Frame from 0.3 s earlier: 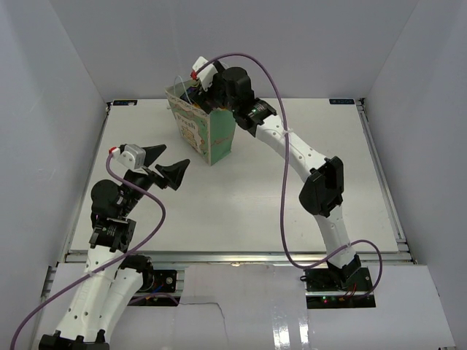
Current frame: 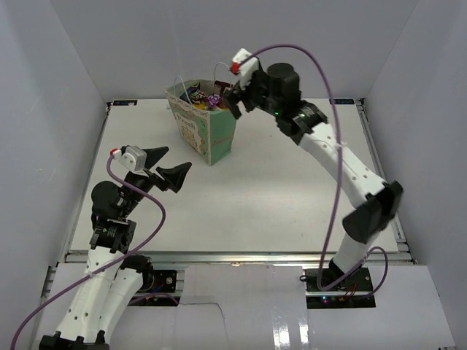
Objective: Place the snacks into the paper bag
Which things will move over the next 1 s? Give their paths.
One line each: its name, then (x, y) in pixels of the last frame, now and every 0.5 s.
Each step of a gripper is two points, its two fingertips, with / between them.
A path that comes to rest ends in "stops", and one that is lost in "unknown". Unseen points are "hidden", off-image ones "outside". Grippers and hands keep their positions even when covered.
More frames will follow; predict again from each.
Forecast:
robot's left gripper: (169, 147)/(190, 161) (172, 152)/(192, 167) (175, 154)/(195, 167)
robot's right gripper: (223, 100)/(242, 80) (297, 186)/(319, 174) (307, 179)/(332, 171)

